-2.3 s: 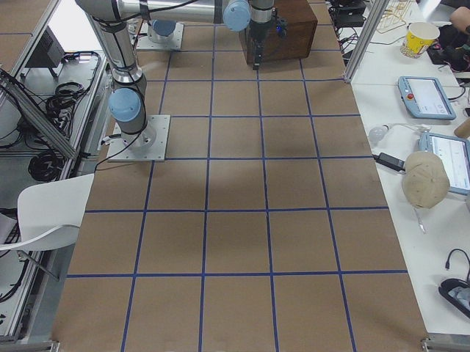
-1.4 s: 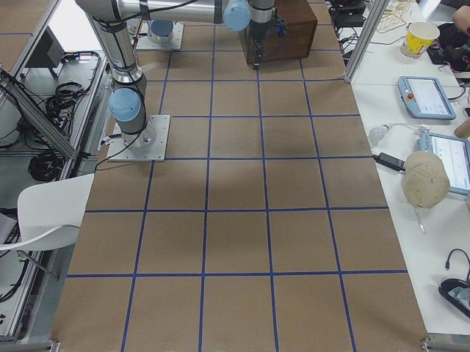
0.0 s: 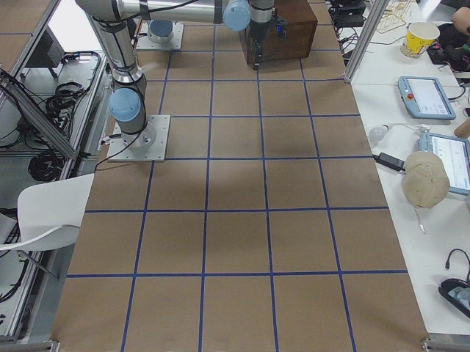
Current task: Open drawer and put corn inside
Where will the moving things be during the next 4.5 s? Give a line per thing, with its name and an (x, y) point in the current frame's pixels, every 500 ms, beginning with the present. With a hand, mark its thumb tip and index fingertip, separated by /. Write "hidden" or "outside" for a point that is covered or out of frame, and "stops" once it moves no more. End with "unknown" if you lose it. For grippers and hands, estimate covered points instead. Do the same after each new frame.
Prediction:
human hand: outside outside outside outside outside outside outside (97, 99)/(95, 104) (71, 92)/(67, 96) (54, 87)/(48, 89)

